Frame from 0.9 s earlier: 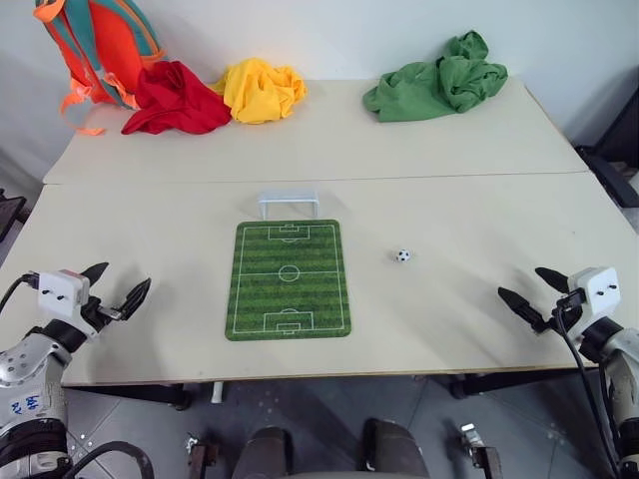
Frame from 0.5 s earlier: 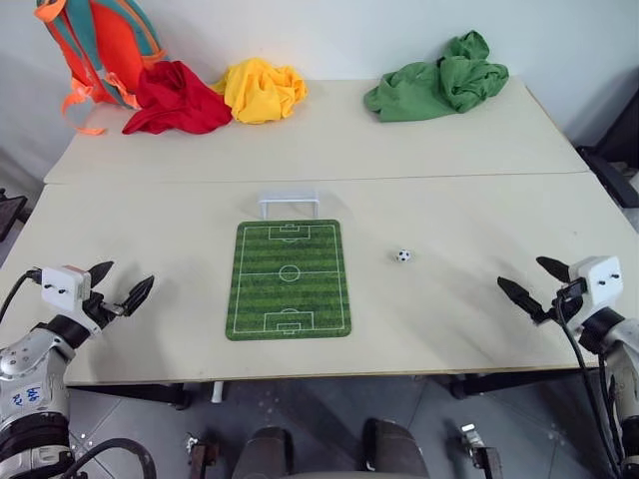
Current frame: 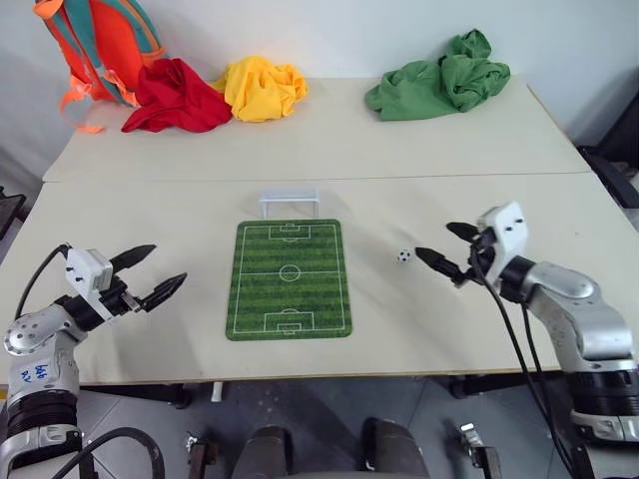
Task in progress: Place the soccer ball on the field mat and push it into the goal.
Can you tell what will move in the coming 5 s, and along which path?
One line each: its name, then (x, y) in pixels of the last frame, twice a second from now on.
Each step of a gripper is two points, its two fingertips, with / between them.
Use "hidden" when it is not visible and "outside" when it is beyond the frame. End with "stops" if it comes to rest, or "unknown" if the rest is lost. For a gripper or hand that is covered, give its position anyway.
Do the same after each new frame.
small black and white soccer ball: (403, 255) (403, 255) (378, 262) (296, 294) (273, 322) (272, 322) (269, 324) (269, 322) (269, 322) (266, 279) (255, 195)
left gripper: (157, 245)/(187, 273) (165, 265)/(190, 301) (167, 275)/(190, 314) (186, 300)/(199, 345) (194, 310)/(206, 356) (191, 308)/(206, 354) (193, 298)/(207, 344) (196, 296)/(211, 342) (189, 302)/(201, 349) (188, 304)/(201, 352) (191, 280)/(207, 324)
right gripper: (446, 226)/(415, 249) (398, 242)/(377, 268) (373, 256)/(368, 269) (290, 285)/(289, 304) (265, 315)/(267, 332) (265, 314)/(266, 332) (263, 303)/(264, 336) (251, 293)/(252, 328) (257, 347)/(258, 353) (263, 282)/(264, 287) (293, 219)/(292, 223)

